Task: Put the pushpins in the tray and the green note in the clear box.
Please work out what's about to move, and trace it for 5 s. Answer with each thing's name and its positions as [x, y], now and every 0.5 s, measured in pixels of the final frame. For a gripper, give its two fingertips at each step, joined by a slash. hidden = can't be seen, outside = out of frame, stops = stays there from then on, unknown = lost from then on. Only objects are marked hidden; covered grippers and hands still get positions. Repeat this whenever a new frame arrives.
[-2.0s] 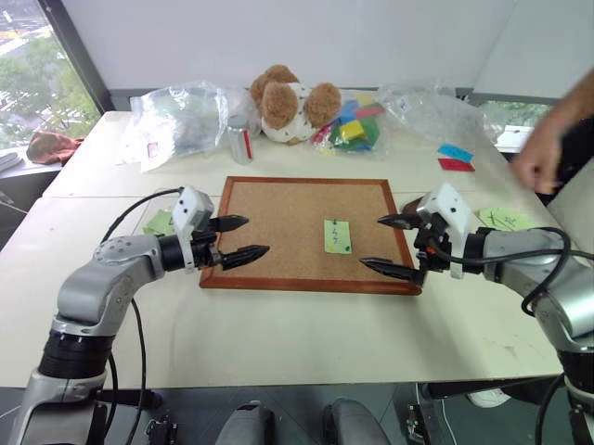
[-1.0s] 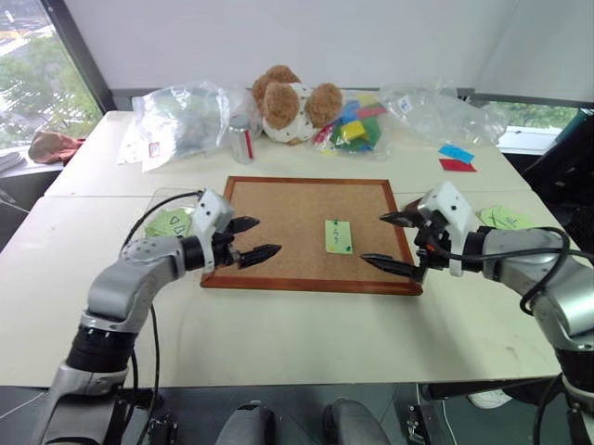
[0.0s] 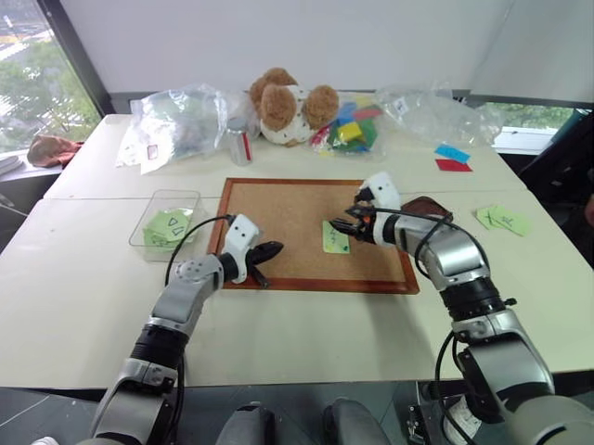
green pushpin: [334, 222] [330, 222] hidden hidden hidden hidden hidden [433, 218] stops
right gripper: [344, 211]/[329, 222] [338, 214]/[323, 223] [360, 210]/[350, 218] [390, 206]/[384, 212] [420, 201]/[419, 206] [400, 210]/[396, 217] [372, 224]/[368, 228] [348, 235]/[345, 238] [344, 241]/[337, 247] [351, 238]/[334, 253] [342, 241]/[340, 244]

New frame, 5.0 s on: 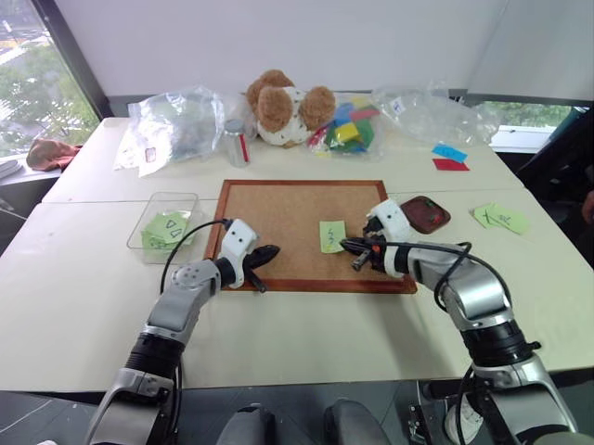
green paper note: [333, 236] [334, 237] [334, 237] [334, 237] [334, 237] [334, 237] [334, 237] [335, 236] [340, 213] [338, 214] [328, 220]
green pushpin: [343, 245] hidden hidden hidden hidden hidden [424, 222] [424, 222] hidden hidden hidden
yellow pushpin: [328, 248] [329, 248] [329, 248] [329, 248] [329, 248] [329, 248] [329, 248] [329, 246] [333, 221] [332, 224] [323, 231]
left gripper: [280, 248]/[278, 250] [282, 248]/[278, 250] [282, 248]/[278, 251] [282, 248]/[278, 251] [282, 248]/[278, 251] [282, 248]/[278, 251] [282, 248]/[278, 251] [282, 248]/[278, 251] [284, 248]/[280, 251] [303, 191]/[298, 197] [339, 202]/[331, 211]
right gripper: [342, 241]/[340, 244] [399, 185]/[398, 188] [406, 197]/[405, 201] [413, 210]/[411, 214] [392, 215]/[386, 222] [361, 228]/[354, 235] [329, 242]/[322, 248] [328, 241]/[326, 244] [332, 216]/[330, 219] [331, 220]/[329, 223] [322, 227]/[320, 230]

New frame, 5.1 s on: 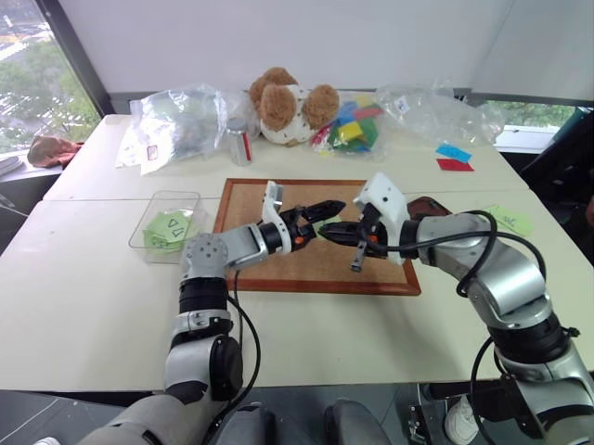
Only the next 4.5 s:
green paper note: [326, 222] [317, 223] [306, 225] [300, 222] [295, 221] [290, 218] [258, 198] [165, 168] [175, 222] [169, 227]
left gripper: [346, 204]/[338, 214] [334, 211]/[329, 216] [317, 218]/[315, 222] [311, 214]/[308, 218] [305, 212]/[302, 217] [300, 209]/[297, 214] [269, 190]/[267, 195] [175, 160]/[173, 166] [178, 195]/[179, 204] [171, 177]/[172, 184]
right gripper: [320, 229]/[318, 232] [323, 221]/[321, 224] [326, 210]/[324, 213] [369, 200]/[367, 204] [398, 205]/[394, 210] [410, 199]/[399, 209] [371, 188]/[353, 219] [329, 209]/[321, 251] stops

